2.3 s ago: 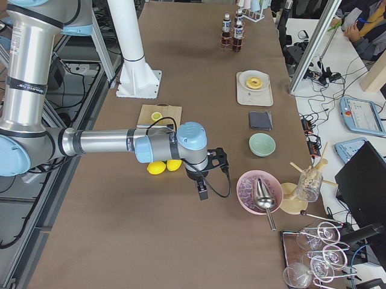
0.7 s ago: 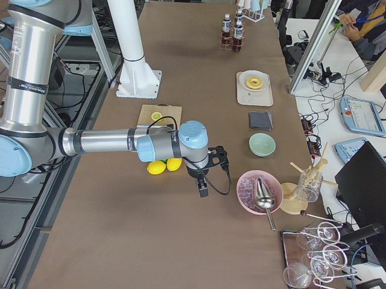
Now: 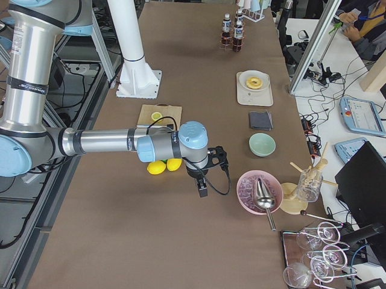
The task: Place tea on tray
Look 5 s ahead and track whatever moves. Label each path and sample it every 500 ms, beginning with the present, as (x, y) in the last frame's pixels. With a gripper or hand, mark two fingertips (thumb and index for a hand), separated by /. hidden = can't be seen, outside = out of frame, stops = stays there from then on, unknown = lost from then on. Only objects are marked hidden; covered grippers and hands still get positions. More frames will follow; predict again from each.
tea bottle with white cap: (226, 30) (226, 30) (226, 30) (226, 30) (226, 30) (226, 30) (226, 30) (226, 30) (227, 28) (227, 26) (229, 21)
robot's left gripper: outside outside outside outside/(218, 3) (224, 3)/(221, 8) (227, 7)/(225, 12) (229, 13)/(227, 18) (229, 15)/(227, 19) (228, 16)/(227, 20) (228, 17)/(227, 19) (231, 11)/(230, 13)

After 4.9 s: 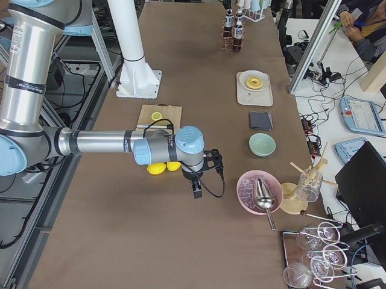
tea bottle with white cap: (228, 24) (230, 13) (225, 10) (218, 8) (210, 22) (205, 39) (204, 56) (205, 68) (205, 72) stops
hand on the left: (351, 18)/(352, 25) (353, 18)/(354, 24) (353, 17)/(353, 23) (352, 17)/(353, 23) (350, 15)/(349, 21) (350, 14)/(347, 20) (351, 15)/(349, 19) (351, 14)/(356, 17) (351, 14)/(357, 18) (351, 15)/(356, 19) (351, 16)/(355, 21)
hand on the right: (353, 27)/(347, 28) (355, 25)/(349, 25) (355, 25)/(349, 25) (354, 25)/(348, 25) (354, 26)/(348, 27) (354, 23)/(347, 25) (355, 16)/(346, 20) (356, 14)/(347, 17) (358, 14)/(348, 17) (359, 15)/(350, 17) (361, 16)/(352, 17)
robot's left gripper: (231, 13)/(230, 15) outside/(231, 1) outside outside (216, 3)/(216, 4) (209, 25)/(208, 27) (209, 43)/(209, 46) (209, 56)/(209, 59) (209, 58)/(208, 60) (207, 59)/(206, 62) (207, 58)/(205, 62)
robot's right gripper: (192, 175)/(197, 194) (191, 177)/(196, 196) (190, 178)/(194, 198) (192, 174)/(196, 194) (195, 163)/(199, 182) (197, 160)/(202, 179) (197, 160)/(202, 179) (197, 159)/(203, 178) (197, 156)/(202, 175) stops

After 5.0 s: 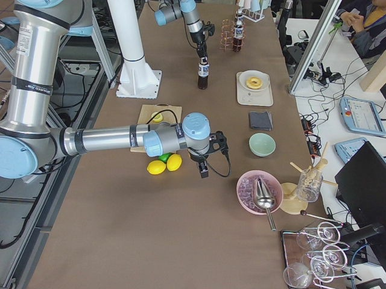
tea bottle with white cap: (203, 74) hidden hidden (203, 74) (203, 74) (203, 74) (203, 74) (204, 73) (205, 72) (206, 71) (222, 75)
hand on the left: (351, 16)/(355, 21) (352, 16)/(356, 20) (353, 16)/(357, 19) (353, 15)/(357, 18) (353, 13)/(356, 17) (352, 12)/(356, 16) (351, 10)/(356, 9) (350, 10)/(356, 5) (351, 11)/(357, 5) (351, 12)/(358, 5) (350, 12)/(354, 5)
hand on the right: (361, 16)/(352, 17) (361, 16)/(354, 16) (362, 16)/(356, 14) (364, 14)/(357, 13) (362, 13)/(354, 12) (360, 12)/(351, 12) stops
robot's left gripper: (207, 58)/(205, 62) (210, 49)/(208, 56) (216, 35)/(213, 42) (217, 27)/(215, 34) (217, 24)/(215, 30) (214, 20)/(211, 25) (213, 19)/(210, 23) stops
robot's right gripper: (198, 155)/(203, 173) (210, 136)/(216, 153) (213, 100)/(216, 115) (198, 69)/(198, 82) (193, 53)/(192, 64) (199, 54)/(199, 64) (205, 55)/(206, 64) (206, 58)/(206, 65) (205, 59)/(206, 64) (207, 59)/(207, 63) (231, 57)/(231, 60)

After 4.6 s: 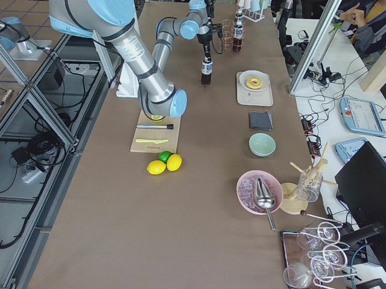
tea bottle with white cap: (206, 70) (226, 76) (246, 81) (259, 85) (258, 86) stops
hand on the left: (352, 13)/(358, 5) (350, 12)/(353, 5) (348, 11)/(347, 4) (346, 10)/(343, 3) (346, 10)/(343, 2) (348, 9)/(345, 7) (349, 8)/(347, 12) (349, 9)/(348, 16) (349, 12)/(346, 19) (348, 15)/(345, 22) (350, 17)/(347, 22)
hand on the right: (360, 11)/(352, 13) (359, 11)/(351, 13) (358, 11)/(351, 13) (357, 11)/(351, 13) (358, 12)/(351, 16) (360, 28)/(355, 32) (363, 45)/(358, 48) (364, 54)/(360, 57) (364, 56)/(360, 58) (364, 54)/(360, 57) (363, 46)/(358, 49)
robot's left gripper: (213, 19)/(210, 23) (213, 16)/(211, 20) (213, 13)/(211, 17) (213, 13)/(211, 16) (213, 13)/(211, 16) (213, 13)/(211, 16) (214, 13)/(211, 16) (214, 8)/(212, 11) outside/(212, 2) outside outside
robot's right gripper: (209, 57)/(209, 61) (239, 58)/(239, 62) (264, 67)/(265, 71) (265, 71)/(266, 75) (263, 72)/(264, 76) (262, 71)/(263, 76) (262, 60)/(265, 71) (251, 70)/(255, 82) (235, 100)/(240, 113) (221, 142)/(228, 159) (202, 170)/(210, 190)

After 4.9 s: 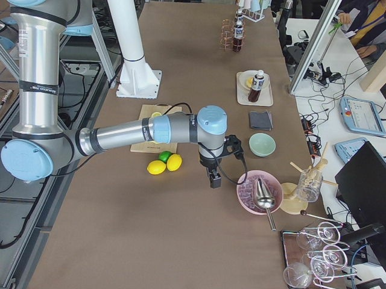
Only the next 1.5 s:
hand on the left: (349, 17)/(346, 23) (351, 16)/(351, 20) (353, 14)/(355, 18) (354, 13)/(358, 16)
hand on the right: (362, 49)/(358, 52) (363, 37)/(357, 39) (363, 24)/(357, 27) (364, 16)/(357, 17)
robot's right gripper: (206, 165)/(214, 184) (199, 175)/(206, 196) stops

